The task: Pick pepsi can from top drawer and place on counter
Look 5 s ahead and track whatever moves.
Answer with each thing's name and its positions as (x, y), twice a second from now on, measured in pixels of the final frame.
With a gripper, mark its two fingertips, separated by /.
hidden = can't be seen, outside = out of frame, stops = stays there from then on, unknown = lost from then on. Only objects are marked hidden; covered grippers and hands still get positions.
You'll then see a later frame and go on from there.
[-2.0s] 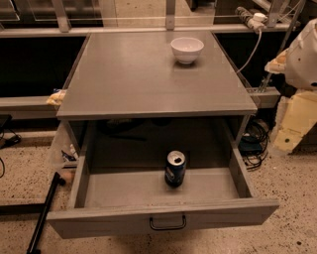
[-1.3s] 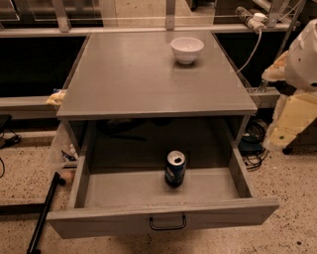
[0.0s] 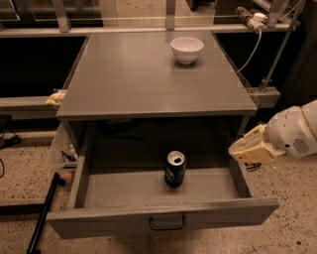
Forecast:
robot gripper with yellow fingers: (230, 149)/(231, 153) (227, 152)/(228, 155) (215, 156)/(216, 159) (204, 154)/(203, 164) (198, 137)/(197, 181) (195, 133)/(191, 186) (187, 137)/(181, 185) (180, 139)/(174, 184) (173, 143)/(166, 185) (167, 147)/(162, 184) (165, 151)/(162, 179)

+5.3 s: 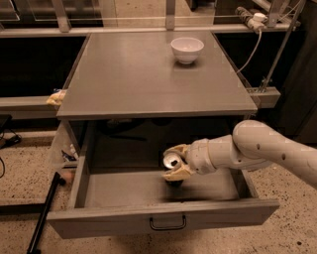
blue pepsi can: (173, 170) (176, 156) (178, 132) (175, 99) (174, 89) (171, 82) (169, 76) (171, 79) (172, 81) stops
robot gripper with yellow fingers: (164, 153)/(162, 176) (167, 140)/(163, 160) (167, 114)/(161, 133) (163, 81)/(158, 100) (160, 71)/(156, 89) (159, 64)/(154, 82) (158, 59)/(153, 75) (161, 62)/(156, 78) (163, 63)/(157, 78) stops

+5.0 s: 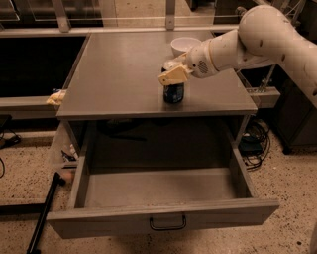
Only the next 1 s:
robot gripper with yellow fingers: (164, 64)/(158, 78) (167, 60)/(158, 83) (172, 52)/(157, 91)

